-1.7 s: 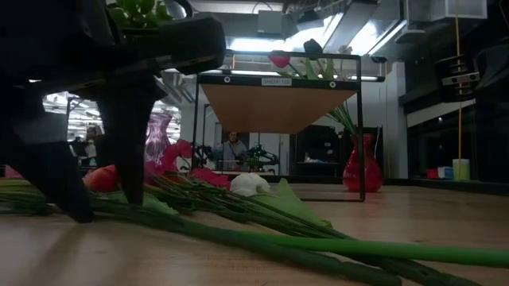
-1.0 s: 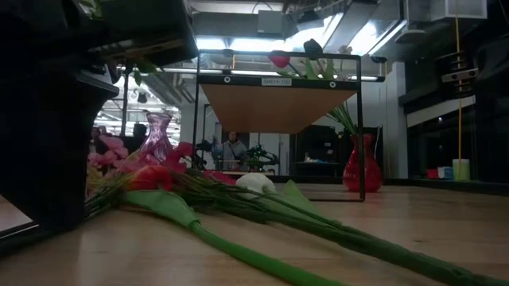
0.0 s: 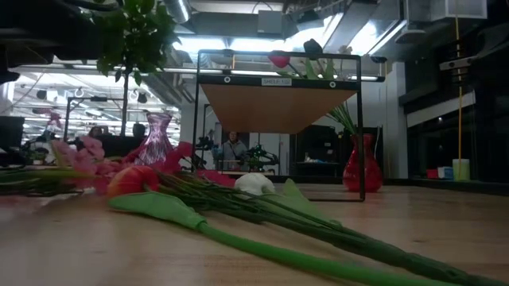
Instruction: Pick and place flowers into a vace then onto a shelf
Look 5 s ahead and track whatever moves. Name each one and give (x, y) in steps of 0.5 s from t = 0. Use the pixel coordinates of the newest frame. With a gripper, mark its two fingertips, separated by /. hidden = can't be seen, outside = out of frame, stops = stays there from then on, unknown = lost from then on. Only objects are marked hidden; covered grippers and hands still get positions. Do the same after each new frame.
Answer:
light pink flower bunch: (57, 168) (56, 170) (56, 171) (68, 150) (99, 93) (147, 20) hidden (12, 11) (64, 36) (138, 39) (158, 43)
robot's left gripper: outside outside outside/(6, 215) outside (21, 110)/(22, 110) outside outside outside outside outside outside
robot's right gripper: (476, 58)/(474, 58) (476, 58)/(474, 58) (476, 58)/(474, 59) (476, 58)/(474, 59) (474, 46)/(472, 47) (443, 35)/(442, 36) (421, 21)/(419, 22) (393, 22)/(392, 22) (381, 29)/(380, 29) stops

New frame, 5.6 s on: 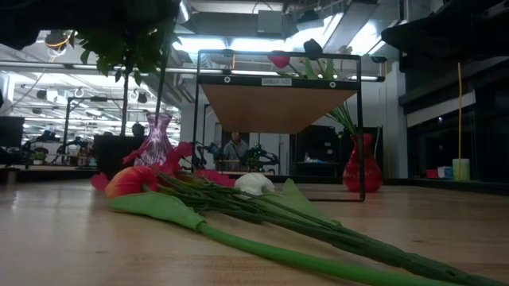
light pink flower bunch: (165, 48) (171, 55) (176, 59) (177, 57) (175, 53) (184, 54) (193, 57) stops
robot's left gripper: (179, 9)/(179, 9) (184, 23)/(184, 22) (194, 49)/(194, 48) (173, 43)/(173, 43) (178, 61)/(178, 61) (179, 67)/(179, 62) (176, 59)/(177, 51) (168, 47)/(167, 39) (145, 21)/(141, 14) (153, 12)/(153, 12) (181, 24)/(181, 24)

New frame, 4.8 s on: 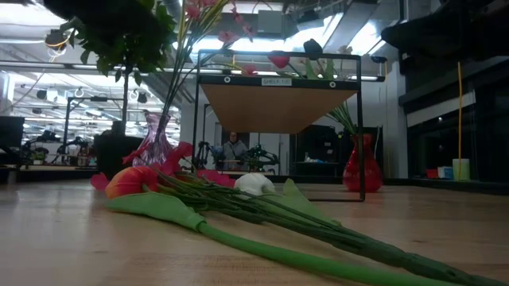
red-orange tulip: (219, 229) (219, 229) (219, 229) (219, 229) (219, 229) (219, 229) (221, 229) (223, 230) (203, 218) (171, 147) (175, 71)
robot's left gripper: (164, 31)/(164, 31) (208, 50)/(208, 50) (256, 75)/(255, 75) (259, 68)/(259, 68) (258, 70)/(251, 67) (243, 105)/(228, 104) (207, 189)/(183, 196) (209, 212)/(189, 219) (172, 228)/(169, 228) (139, 148)/(138, 148) (192, 76)/(192, 76)
robot's right gripper: (381, 29)/(380, 30) (380, 23)/(380, 24) (389, 31)/(388, 32) (389, 32)/(388, 33) (390, 40)/(390, 41) (391, 41)/(390, 42) (391, 41)/(390, 42) (391, 41)/(390, 42) (391, 41)/(390, 42) (390, 41)/(390, 42) (390, 37)/(389, 38)

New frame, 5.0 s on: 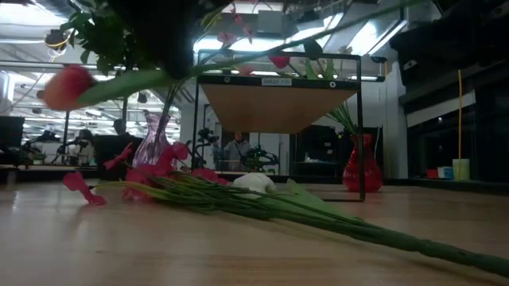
red-orange tulip: (175, 71) (179, 33) (214, 26) (198, 14) (202, 6) (200, 5) hidden hidden hidden (346, 26) (349, 27)
robot's left gripper: (192, 76)/(192, 76) (212, 33)/(211, 33) (237, 25)/(237, 25) (243, 1)/(243, 1) outside outside outside outside outside outside outside
robot's right gripper: (390, 37)/(389, 38) outside outside outside outside outside outside outside outside outside outside

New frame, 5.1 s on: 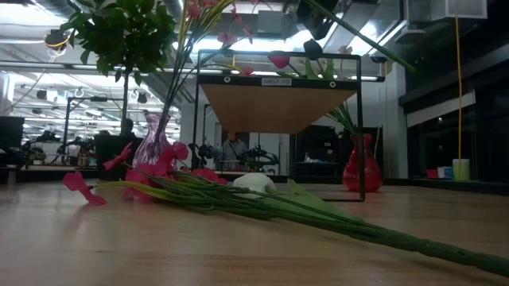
red-orange tulip: (350, 28) (328, 36) (356, 25) (385, 15) (428, 20) (422, 33) (418, 33) (414, 33) (419, 33) stops

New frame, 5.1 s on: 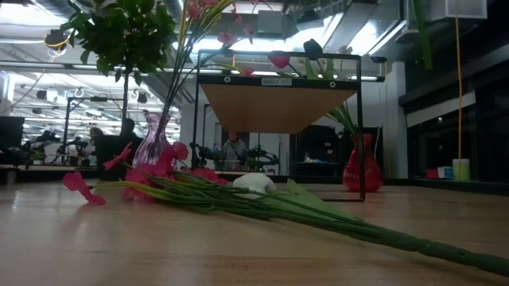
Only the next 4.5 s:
red-orange tulip: (422, 32) (422, 32) (420, 33) (424, 33) (385, 29) (305, 30) (216, 32) (155, 36) (148, 42) (154, 46)

